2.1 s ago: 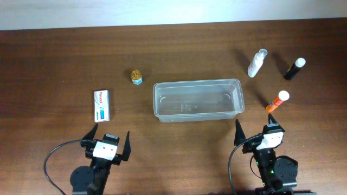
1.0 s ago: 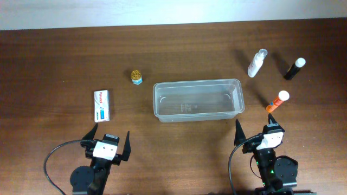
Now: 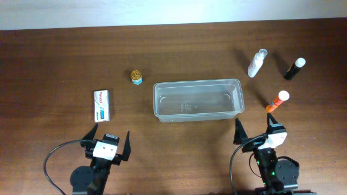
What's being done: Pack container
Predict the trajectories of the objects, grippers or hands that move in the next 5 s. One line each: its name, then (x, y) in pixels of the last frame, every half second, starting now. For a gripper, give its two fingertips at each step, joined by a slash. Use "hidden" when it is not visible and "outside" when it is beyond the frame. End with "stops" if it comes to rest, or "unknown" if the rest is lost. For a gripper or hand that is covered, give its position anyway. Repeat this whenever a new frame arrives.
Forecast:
robot's right gripper: (238, 119)/(265, 115) (263, 112)/(297, 111) (266, 76)/(303, 73) (266, 42)/(299, 43) (249, 42)/(276, 42) (247, 46)/(271, 50) (251, 51)/(274, 56) (250, 59)/(268, 63) (254, 58)/(265, 60) stops

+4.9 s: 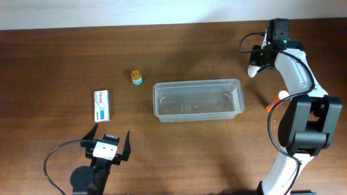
white spray bottle: (257, 63) (257, 63) (258, 63) (261, 63) (266, 61) (260, 70) (245, 83) (235, 90) (233, 94) (231, 98) (231, 99)
robot's right gripper: (254, 59)/(263, 61) (254, 60)/(263, 62) (256, 60)/(261, 61) (257, 61)/(261, 62) (263, 51)/(269, 53) (264, 78)/(270, 79) (237, 78)/(243, 79) (232, 85)/(237, 85) (232, 88)/(237, 89) (228, 89)/(235, 89) (227, 82)/(238, 82)

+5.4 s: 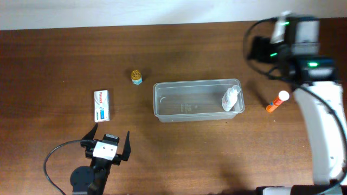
dark bottle with white cap: hidden (294, 69) (294, 69) (294, 69) (294, 69) (294, 69) (294, 69) (295, 69) (296, 68) (290, 57) (249, 77)
robot's right gripper: (251, 45)/(277, 48) (302, 50)/(325, 64) (289, 59)/(310, 70) (292, 61)/(313, 72) (288, 62)/(307, 71) (290, 65)/(300, 70) (292, 65)/(298, 69) (292, 66)/(296, 68) (293, 65)/(298, 67) (286, 55)/(292, 56) (242, 75)/(248, 75)

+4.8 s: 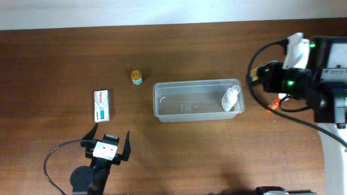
dark bottle with white cap: (264, 72) (227, 83) (217, 94) (217, 93) (217, 94) (216, 98) (216, 100) (214, 102) stops
robot's right gripper: (259, 71)/(265, 71) (224, 80)/(230, 80) (214, 88)/(219, 87) (213, 87)/(220, 86) (213, 90)/(219, 89) (212, 95)/(219, 94) (212, 92)/(219, 91) (212, 90)/(219, 89) (211, 84)/(217, 83) (202, 92)/(202, 92) (197, 101)/(197, 101)

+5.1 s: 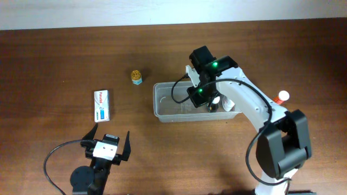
dark bottle with white cap: (213, 104) (213, 104) (213, 104) (214, 104) (214, 104) (215, 103) (218, 102) (220, 102) stops
robot's right gripper: (197, 102)/(197, 102) (202, 103)/(202, 103) (204, 105)/(204, 105) (206, 104)/(206, 104) (206, 104)/(206, 104) (208, 108)/(208, 108) (210, 105)/(210, 105) (212, 103)/(212, 103) (211, 101)/(212, 101) (201, 92)/(211, 88) (234, 79)/(266, 76)

